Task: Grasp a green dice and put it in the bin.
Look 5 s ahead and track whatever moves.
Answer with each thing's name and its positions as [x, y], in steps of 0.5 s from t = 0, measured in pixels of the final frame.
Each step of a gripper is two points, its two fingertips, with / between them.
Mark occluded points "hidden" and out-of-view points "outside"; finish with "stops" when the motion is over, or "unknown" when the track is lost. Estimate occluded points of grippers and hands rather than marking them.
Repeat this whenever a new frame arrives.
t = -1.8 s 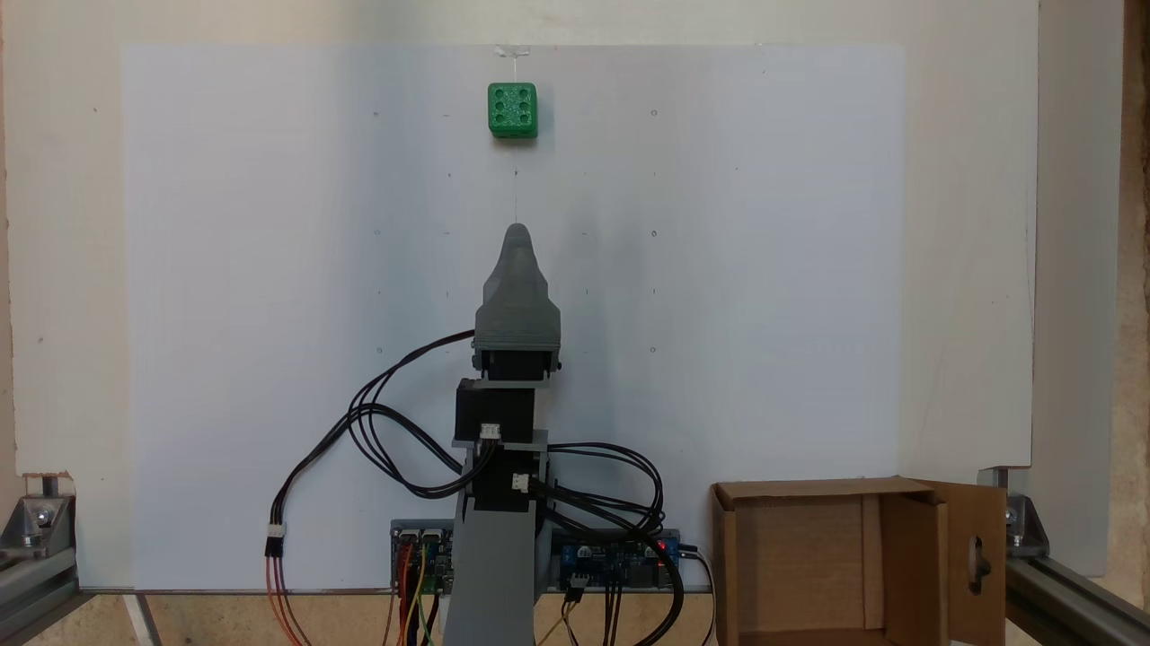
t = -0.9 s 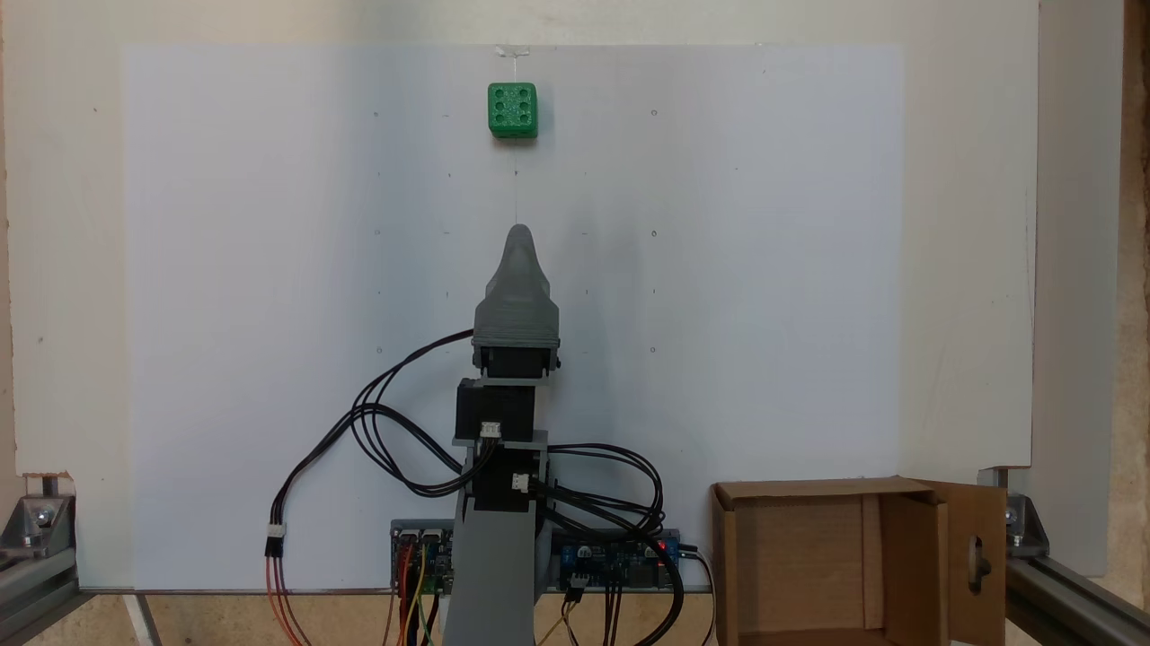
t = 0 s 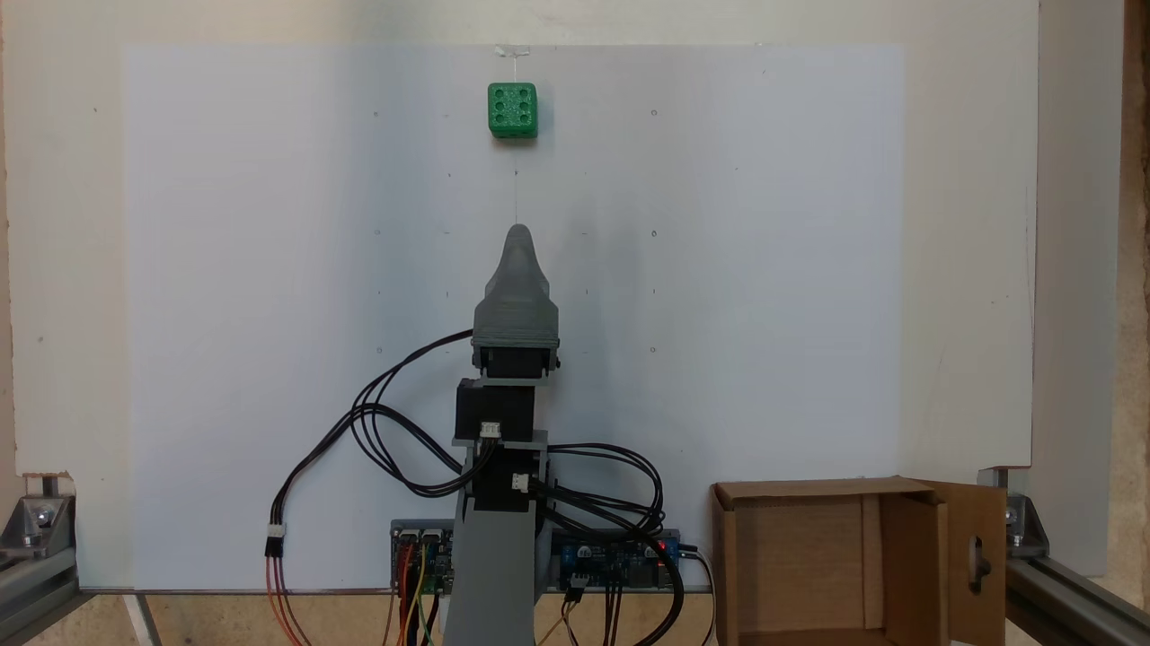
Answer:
gripper: [515, 256]/[514, 249] [522, 203]/[519, 222] [486, 146]/[488, 204] [494, 133]/[490, 214] [521, 59]/[507, 142] [527, 50]/[512, 131] [517, 38]/[505, 118] [510, 44]/[502, 123] [511, 50]/[503, 127] stops

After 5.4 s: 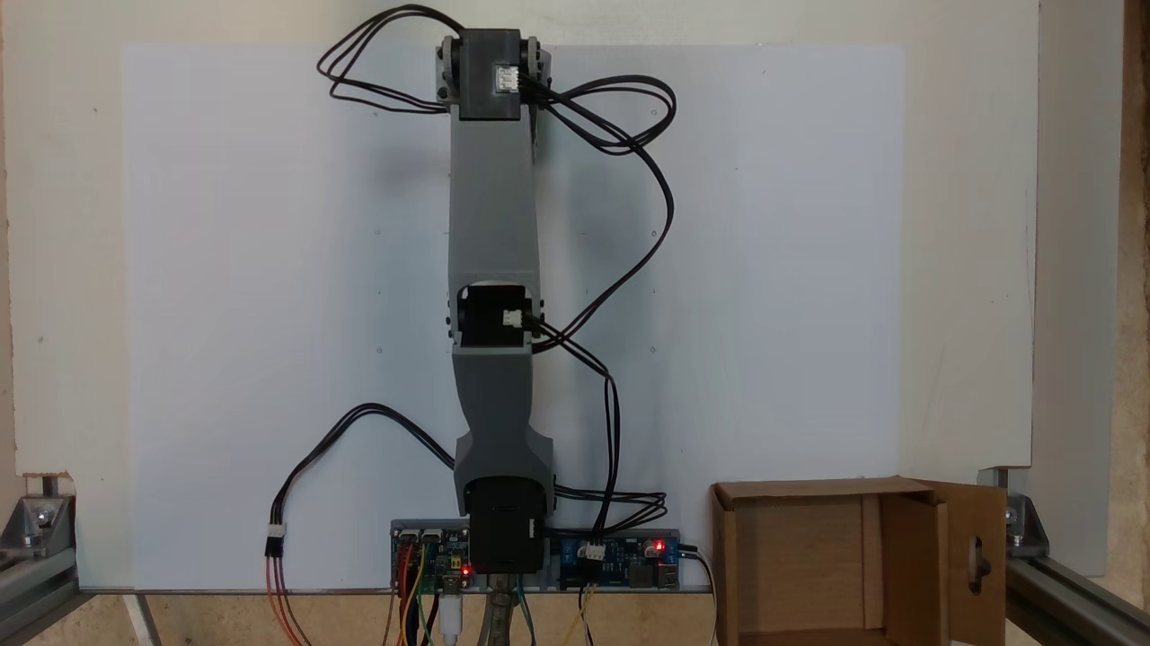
green dice: hidden hidden hidden hidden hidden hidden hidden hidden hidden [814, 481] [837, 567]
gripper: [520, 62]/[512, 132] [522, 64]/[513, 133] [522, 59]/[513, 127] [523, 67]/[515, 130] [521, 82]/[515, 128] [522, 81]/[517, 119] [533, 86]/[527, 120] [523, 120]/[517, 160] [687, 196]/[669, 231] [868, 454]/[829, 468] [877, 567]/[838, 570]

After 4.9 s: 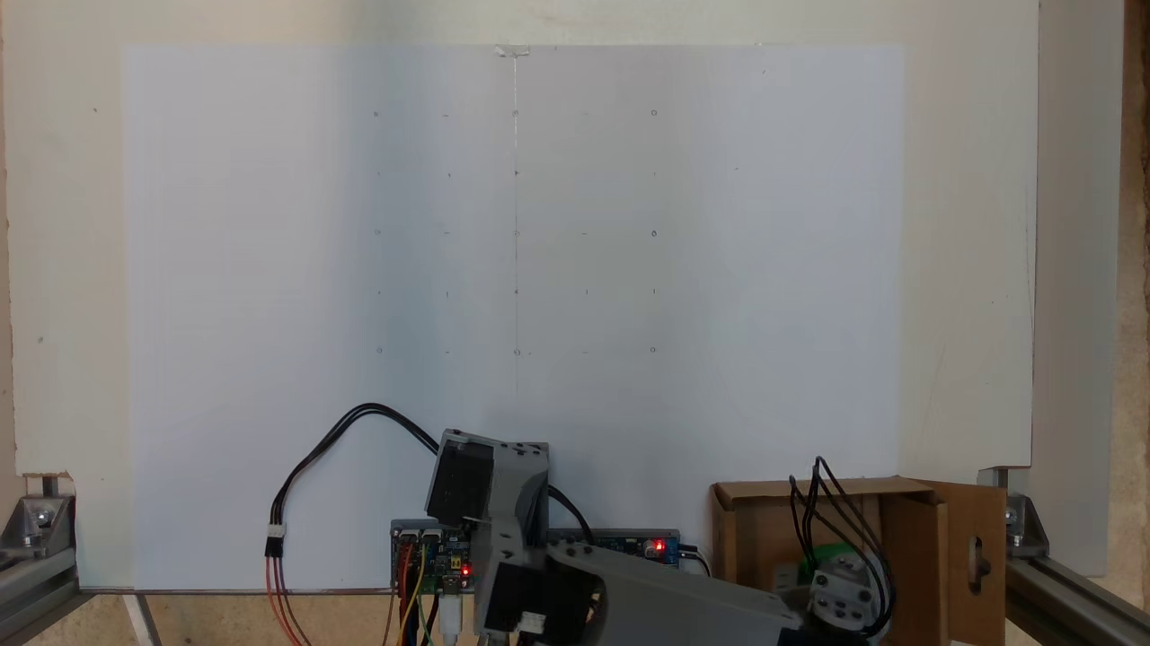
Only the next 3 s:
green dice: [832, 572] [854, 547] [834, 538] stops
gripper: [884, 576]/[844, 578] [899, 570]/[849, 573] [960, 553]/[897, 549] [929, 252]/[849, 287] [522, 125]/[521, 196] [521, 143]/[523, 189] [536, 187]/[536, 216]

